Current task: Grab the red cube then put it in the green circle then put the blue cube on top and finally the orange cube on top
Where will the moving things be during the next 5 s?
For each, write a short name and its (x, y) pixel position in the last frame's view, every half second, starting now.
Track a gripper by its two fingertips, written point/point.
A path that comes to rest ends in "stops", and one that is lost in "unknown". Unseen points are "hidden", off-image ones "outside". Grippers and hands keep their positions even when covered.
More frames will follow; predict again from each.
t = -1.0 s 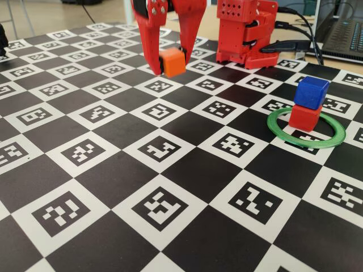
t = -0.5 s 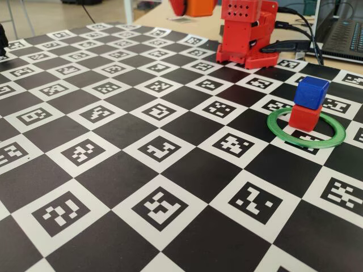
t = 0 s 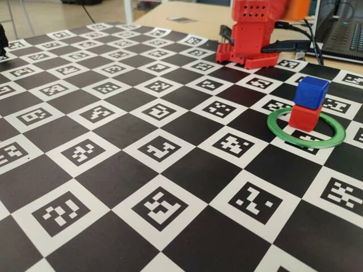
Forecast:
orange cube: (295, 6) (338, 27) (328, 45) (322, 48) (324, 53) (324, 60) (320, 62) (320, 65) (321, 69) stops
red robot gripper: (276, 19)/(301, 8) (321, 44)/(338, 31) (312, 62)/(328, 50) (307, 63)/(322, 52) (312, 70)/(324, 57) (311, 76)/(324, 63) (307, 79)/(321, 66) (307, 82)/(320, 69) (307, 86)/(321, 72) (302, 87)/(320, 72) (291, 68)/(316, 56)

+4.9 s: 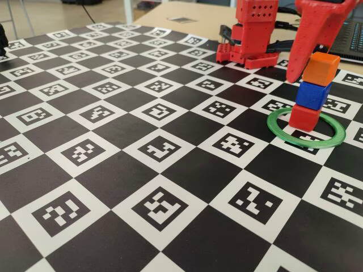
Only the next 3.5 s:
red robot gripper: (291, 82)/(318, 69) (293, 12)/(308, 8) (219, 18)/(226, 16) (177, 31)/(179, 31) (185, 53)/(184, 53) (193, 75)/(190, 76) (196, 78)/(192, 79) (197, 76)/(193, 77)

